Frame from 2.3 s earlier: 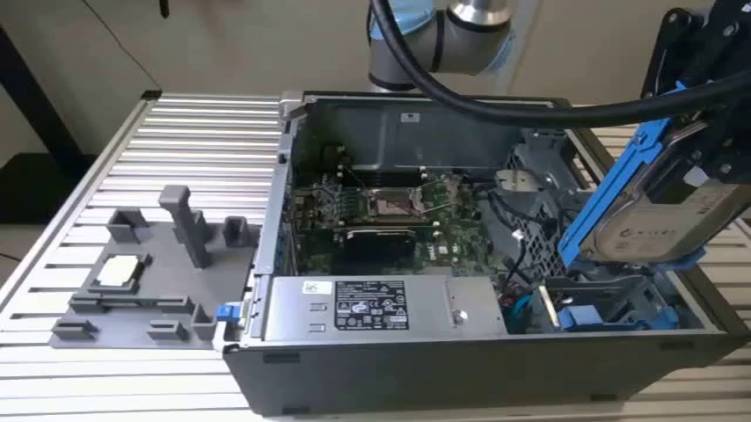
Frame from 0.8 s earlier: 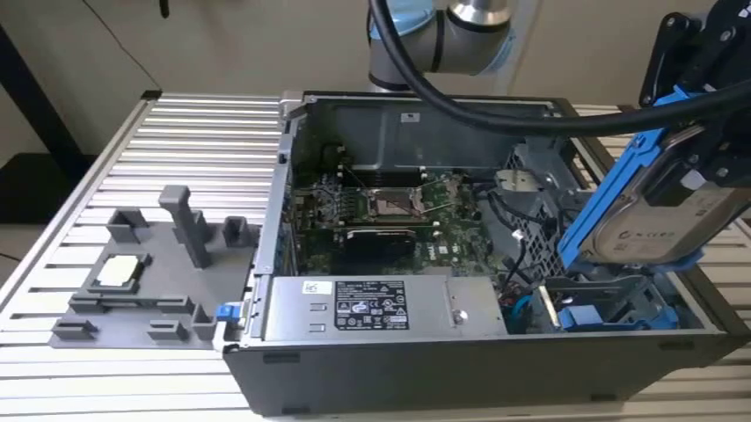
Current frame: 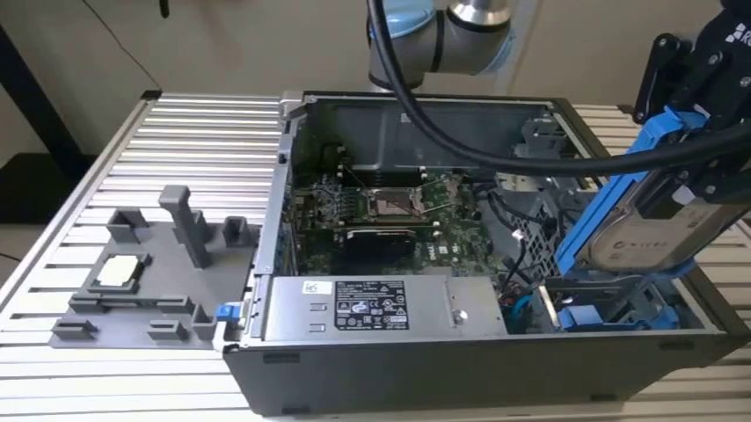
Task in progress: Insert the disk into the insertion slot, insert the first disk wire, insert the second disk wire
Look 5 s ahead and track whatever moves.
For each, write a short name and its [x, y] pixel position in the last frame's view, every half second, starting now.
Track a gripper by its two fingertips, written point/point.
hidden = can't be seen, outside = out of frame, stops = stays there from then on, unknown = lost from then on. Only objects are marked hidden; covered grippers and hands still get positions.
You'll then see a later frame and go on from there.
hard disk in blue caddy: [668, 204] [665, 209] [662, 214] [658, 219] [655, 224] [651, 229] [647, 233] [643, 238] [639, 243] [635, 248] [630, 253]
gripper: [636, 190]/[653, 212] [637, 196]/[654, 217] [636, 200]/[652, 221] [633, 204]/[649, 225] [630, 208]/[646, 230] [626, 213]/[642, 234] [623, 217]/[638, 238] [621, 221]/[635, 242] [618, 226]/[632, 247] [616, 230]/[630, 251] [614, 236]/[627, 257]

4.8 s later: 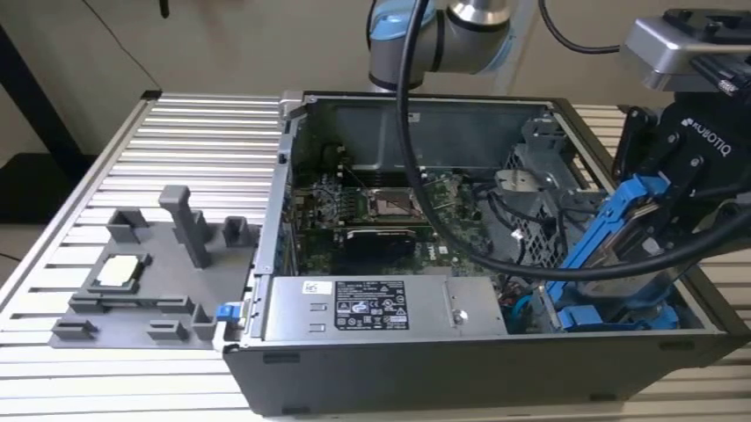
hard disk in blue caddy: [632, 251] [627, 257] [623, 262] [619, 267] [618, 269] [609, 285] [587, 322] stops
gripper: [616, 233]/[629, 254] [611, 239]/[624, 260] [604, 243]/[617, 264] [599, 249]/[611, 269] [597, 251]/[609, 271] [597, 251]/[609, 271] [596, 248]/[612, 275] [596, 248]/[612, 275] [596, 247]/[612, 275] [596, 247]/[612, 275] [599, 242]/[616, 270]

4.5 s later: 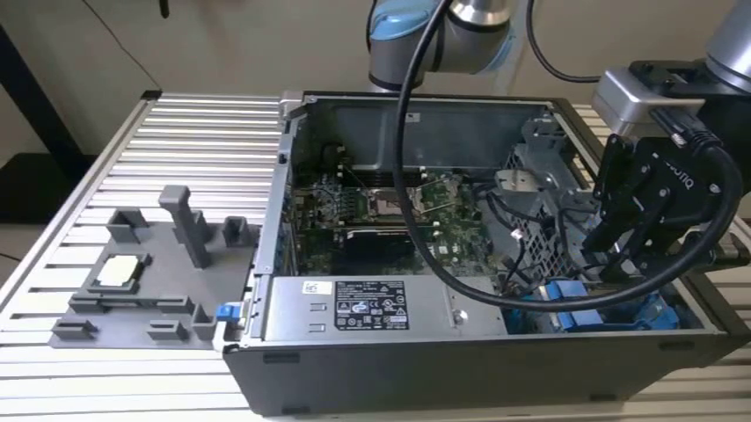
gripper: [596, 247]/[612, 275] [599, 242]/[616, 270] [605, 235]/[622, 263] [608, 231]/[626, 258] [612, 229]/[631, 256] [627, 228]/[646, 255] [642, 226]/[662, 253] [644, 225]/[666, 252] [642, 220]/[664, 246] [633, 211]/[654, 236] [624, 206]/[645, 230]

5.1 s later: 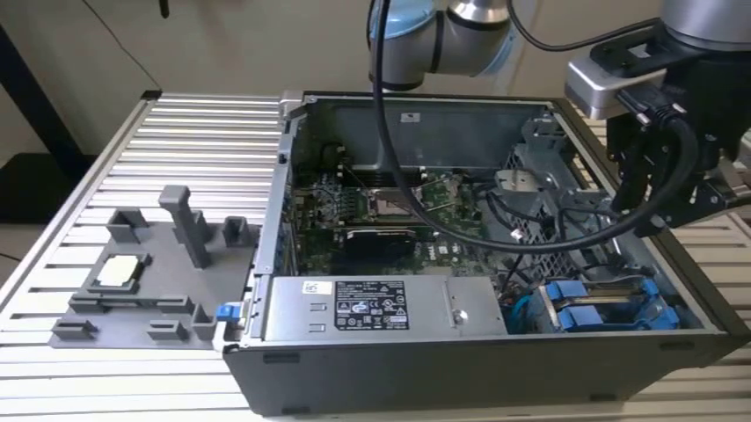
gripper: [624, 206]/[645, 230] [624, 206]/[645, 230] [620, 207]/[640, 230] [620, 207]/[640, 231] [622, 211]/[637, 228] [626, 216]/[632, 223] [626, 216]/[632, 223] [626, 216]/[632, 223] [627, 218]/[633, 225] [629, 221]/[635, 228] [631, 225]/[637, 232]

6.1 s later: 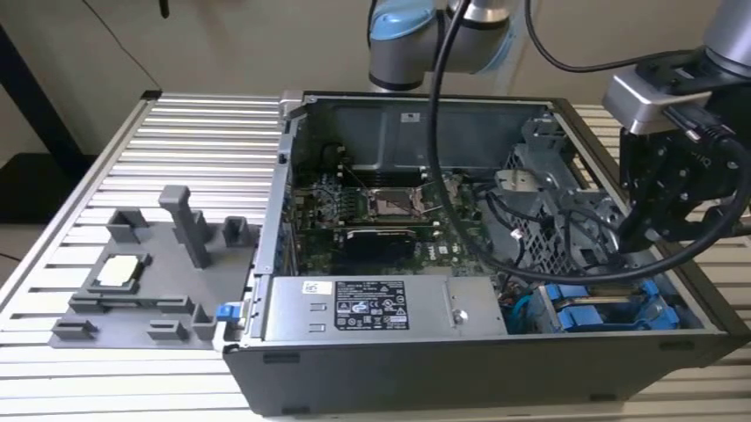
gripper: [629, 235]/[635, 243] [628, 238]/[633, 245] [627, 240]/[632, 247] [626, 243]/[632, 250] [627, 247]/[633, 254] [628, 251]/[634, 259] [628, 255]/[634, 263] [628, 258]/[633, 266] [628, 263]/[634, 270] stops

